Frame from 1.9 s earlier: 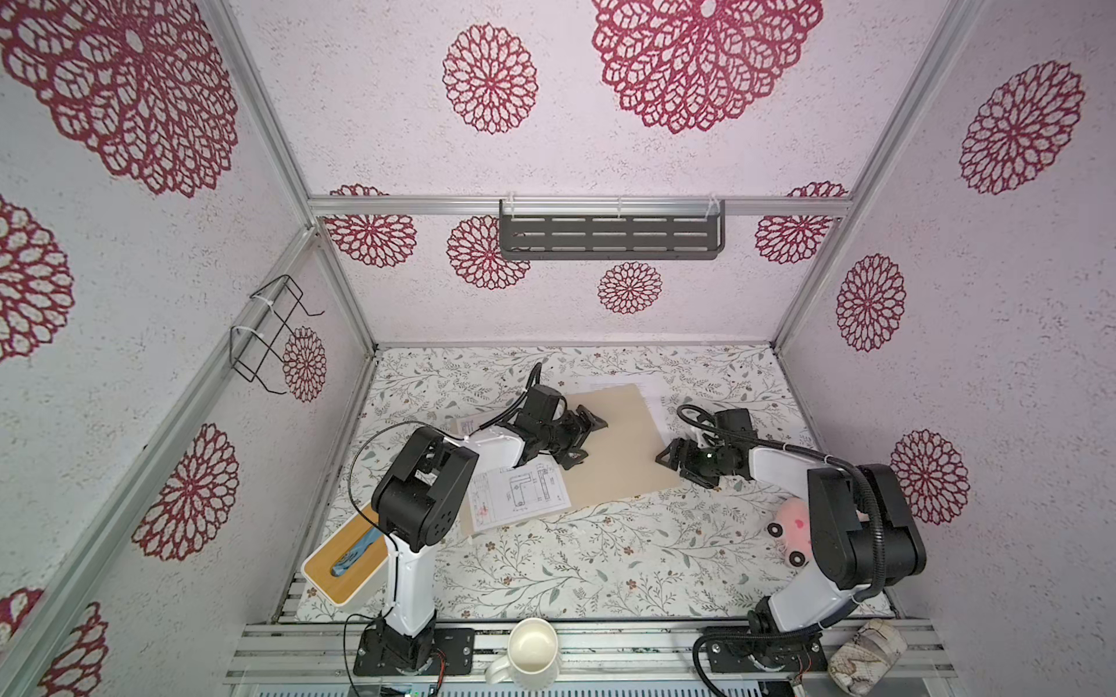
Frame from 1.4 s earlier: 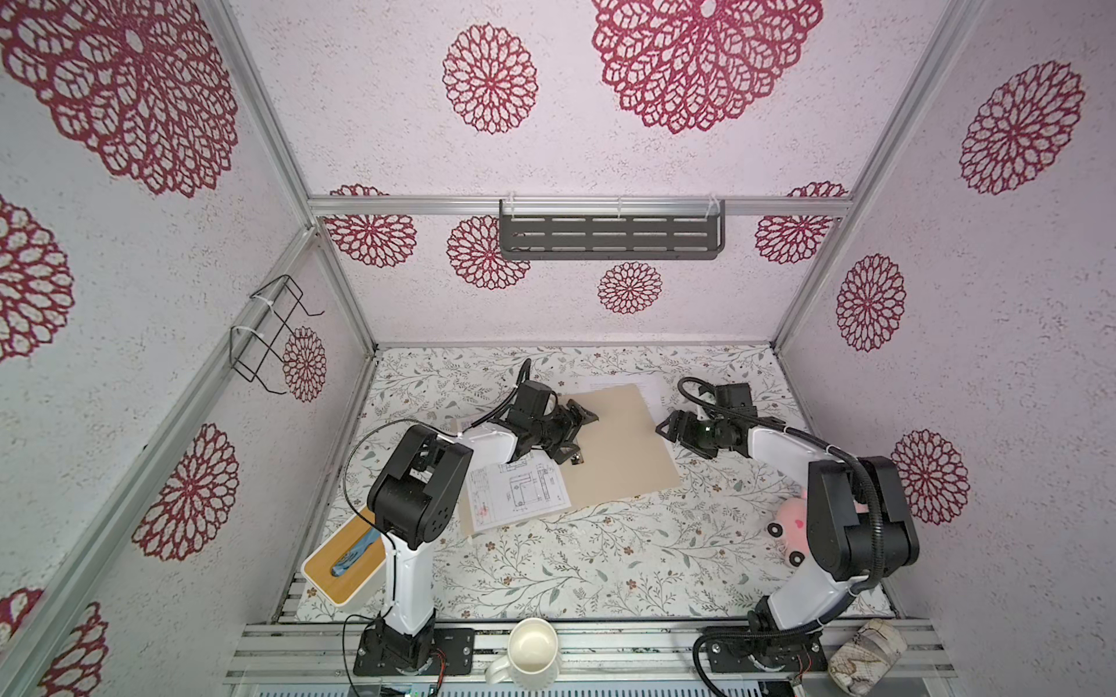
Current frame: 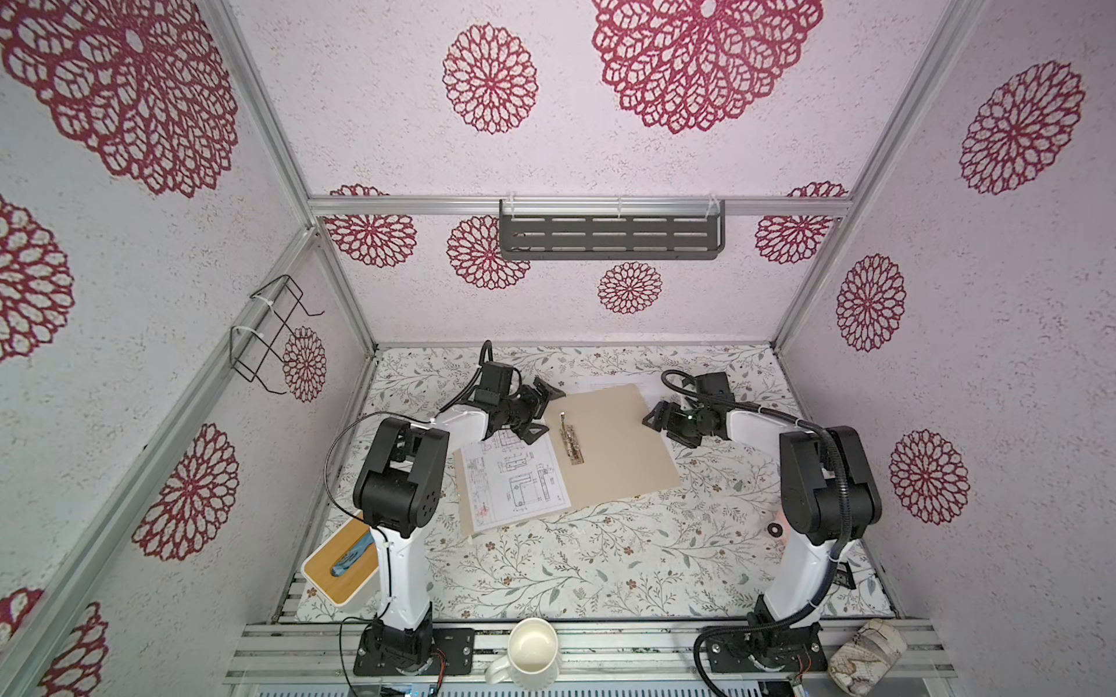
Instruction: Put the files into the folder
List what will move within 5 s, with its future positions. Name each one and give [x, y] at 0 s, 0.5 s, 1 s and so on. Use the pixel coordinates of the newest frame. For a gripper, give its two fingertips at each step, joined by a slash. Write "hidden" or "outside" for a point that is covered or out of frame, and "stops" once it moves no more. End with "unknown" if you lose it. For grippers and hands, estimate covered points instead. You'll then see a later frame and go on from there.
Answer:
white sheet with text: [624, 425] [626, 426] [627, 426] [628, 427] [635, 431] [655, 438] [657, 439] [657, 439] [657, 439] [656, 441] [649, 444]
robot's left gripper: [549, 428]/[565, 395] [553, 443]/[571, 411] [548, 449]/[566, 417] [544, 458]/[562, 425] [540, 463]/[559, 430] [529, 465]/[549, 432] stops
robot's right gripper: [645, 421]/[667, 433] [644, 428]/[667, 438] [644, 435]/[667, 443] [643, 438]/[665, 445] [651, 441]/[677, 447] [671, 450]/[700, 457] [658, 442]/[686, 450] [647, 446]/[672, 454] [645, 449]/[670, 456] [644, 451]/[669, 457] [635, 458]/[659, 463]

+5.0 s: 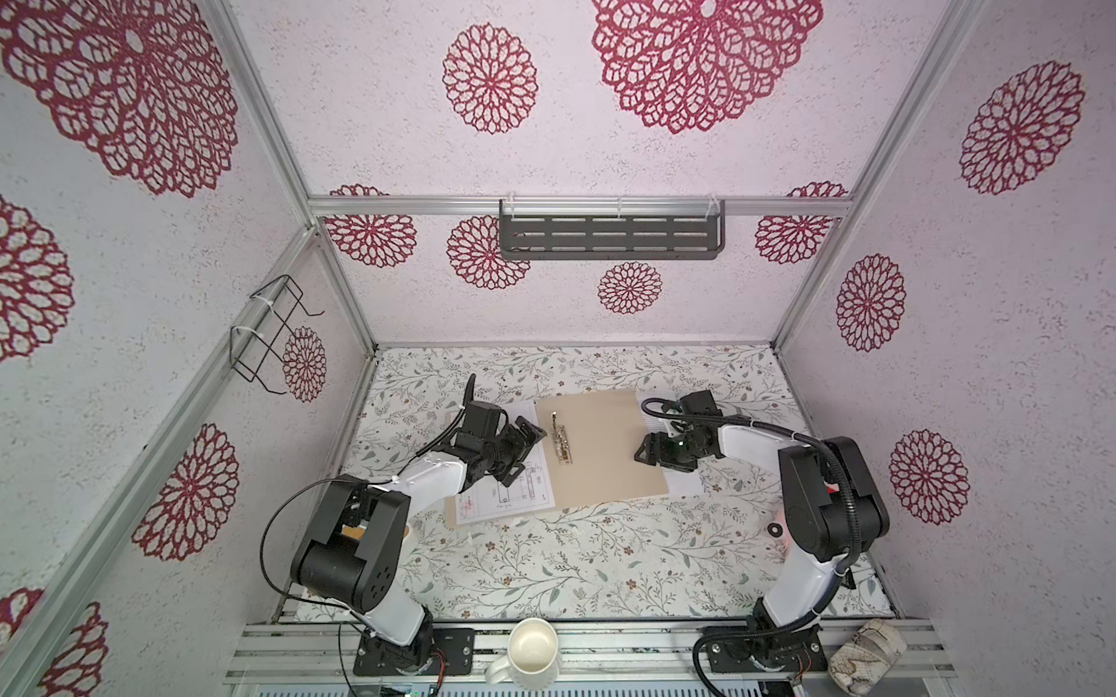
white sheet with diagrams: [497, 462] [491, 458] [488, 457] [488, 457] [485, 448] stops
white sheet with text: [649, 444] [644, 447] [642, 448] [645, 448] [661, 453] [668, 458] [668, 459] [668, 460] [671, 467] [671, 476] [671, 477]
robot's left gripper: [524, 465]/[544, 433] [527, 470]/[548, 437] [554, 483]/[574, 450] [556, 486]/[577, 454] [545, 487]/[568, 455] [559, 469]/[585, 441] [576, 483]/[603, 456] [583, 466]/[608, 439] [582, 445]/[605, 418] [580, 438]/[604, 412] [599, 457]/[630, 433]
robot's right gripper: [635, 458]/[659, 463] [624, 464]/[648, 468] [631, 467]/[657, 472] [644, 475]/[672, 481] [657, 475]/[686, 481] [662, 477]/[692, 484] [653, 467]/[681, 476] [652, 480]/[680, 489] [655, 490]/[682, 498] [657, 505]/[689, 514] [675, 468]/[710, 482]

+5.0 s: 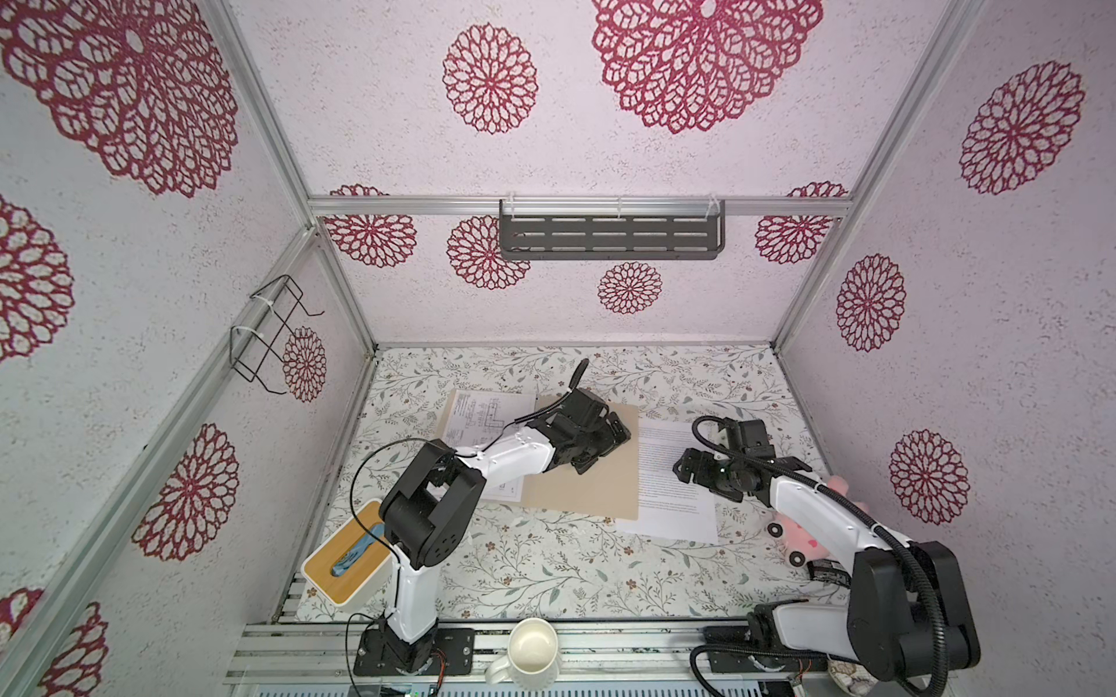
robot's left gripper: [599, 457]/[630, 433] [614, 507]/[653, 490] [617, 525]/[658, 512] [612, 527]/[654, 514] [616, 523]/[658, 512] [605, 520]/[646, 508] [603, 508]/[643, 495] [600, 508]/[639, 494] [582, 534]/[622, 515] [566, 533]/[605, 512] [571, 511]/[607, 489]
robot's right gripper: [675, 468]/[710, 482] [687, 474]/[722, 493] [687, 478]/[722, 498] [687, 484]/[721, 504] [690, 490]/[722, 508] [678, 469]/[704, 486] [667, 490]/[694, 506] stops

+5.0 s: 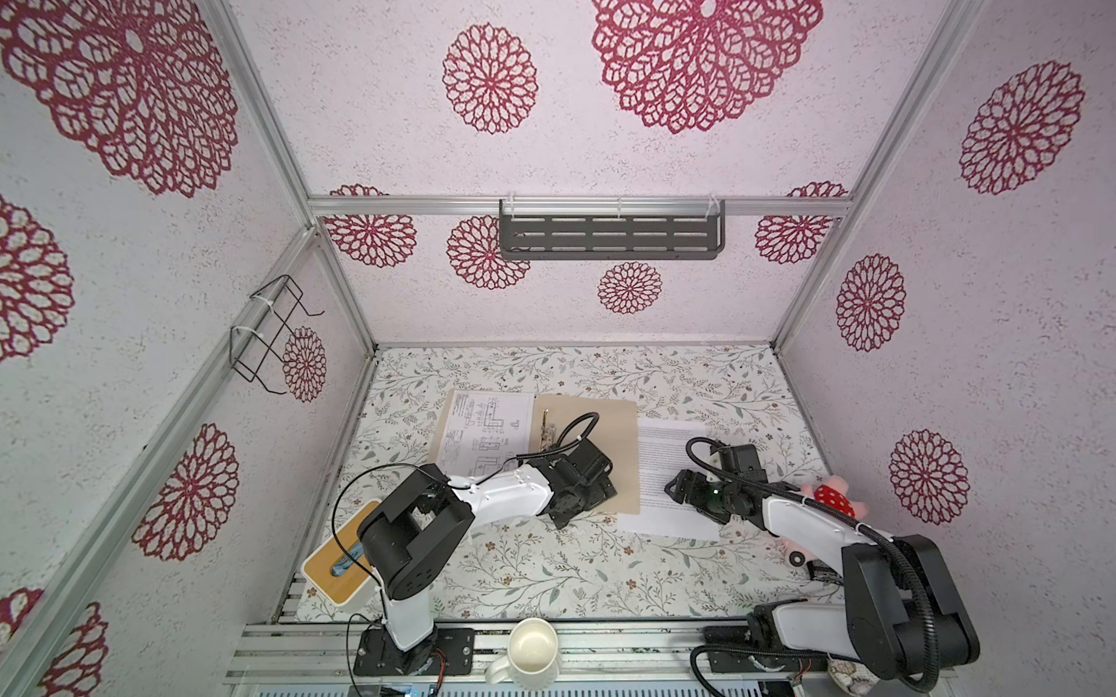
robot's left gripper: [571, 511]/[607, 489] [571, 492]/[605, 470] [594, 497]/[632, 477] [615, 504]/[655, 489] [626, 507]/[666, 493] [627, 508]/[667, 495] [628, 508]/[667, 493] [630, 505]/[668, 489] [622, 508]/[659, 489] [617, 535]/[653, 511] [644, 556]/[675, 526]
robot's right gripper: [667, 490]/[695, 505] [667, 492]/[695, 507] [677, 488]/[712, 506] [697, 474]/[735, 492] [692, 478]/[726, 495] [686, 475]/[717, 492] [677, 477]/[703, 495] [673, 491]/[689, 505] [676, 502]/[688, 513] stops

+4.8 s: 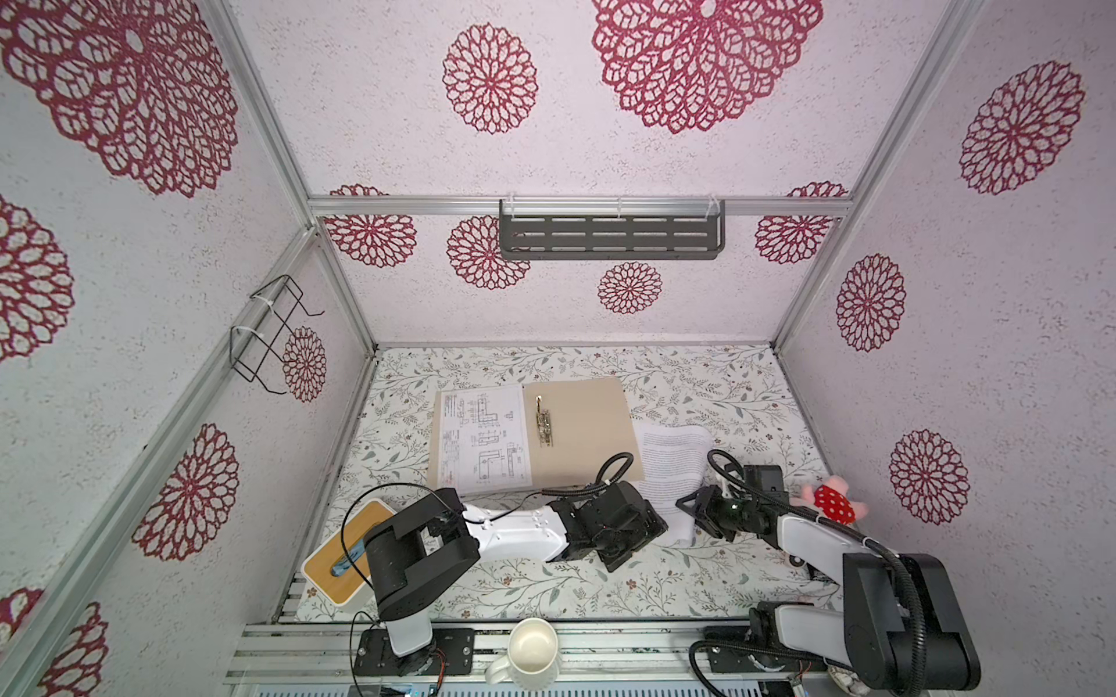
robot's left gripper: [633, 553]/[666, 526] [656, 566]/[684, 535] [659, 558]/[677, 523] [658, 547]/[669, 517] [659, 547]/[667, 523] [656, 542]/[661, 527] [656, 539]/[659, 531] [656, 534]/[657, 533] [649, 534]/[649, 533] [652, 522]/[652, 522] [653, 524]/[653, 523]
robot's right gripper: [676, 504]/[686, 515] [672, 506]/[683, 517] [671, 507]/[682, 519] [674, 510]/[684, 522] [675, 511]/[686, 524] [676, 512]/[686, 524] [677, 512]/[688, 525] [677, 513]/[688, 526] [675, 504]/[695, 527] [691, 502]/[714, 531] [696, 491]/[711, 512]

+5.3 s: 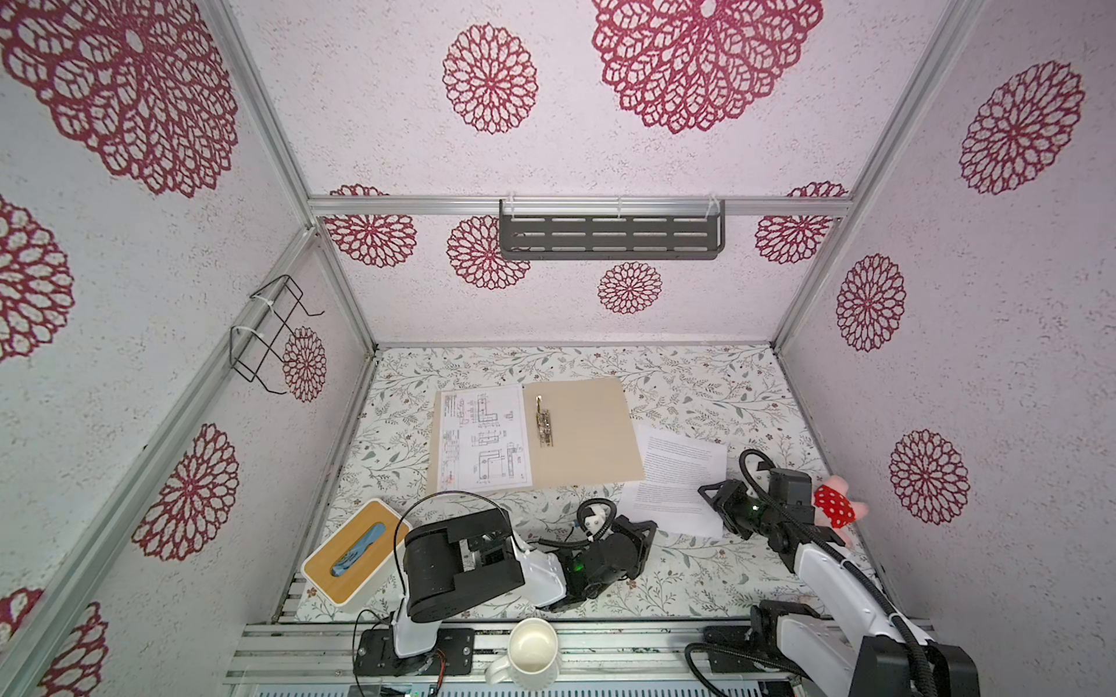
white sheet with text: [673, 481] [673, 481] [673, 481] [685, 472] [711, 453] [662, 416] [613, 371] [599, 428] [593, 420] stops
robot's left gripper: [653, 524]/[653, 523] [650, 532]/[654, 515] [644, 532]/[650, 511] [635, 528]/[647, 494] [576, 488]/[596, 452] [512, 463]/[535, 428] [503, 452]/[524, 417] [511, 452]/[530, 417] [514, 450]/[533, 415] [525, 454]/[544, 419] [525, 453]/[544, 418]
robot's right gripper: [699, 489]/[708, 502] [703, 498]/[704, 500] [705, 499]/[706, 501] [710, 490]/[711, 491] [724, 444]/[725, 445] [646, 380]/[647, 380] [629, 355]/[630, 356] [627, 421]/[627, 422] [620, 409]/[620, 411] stops

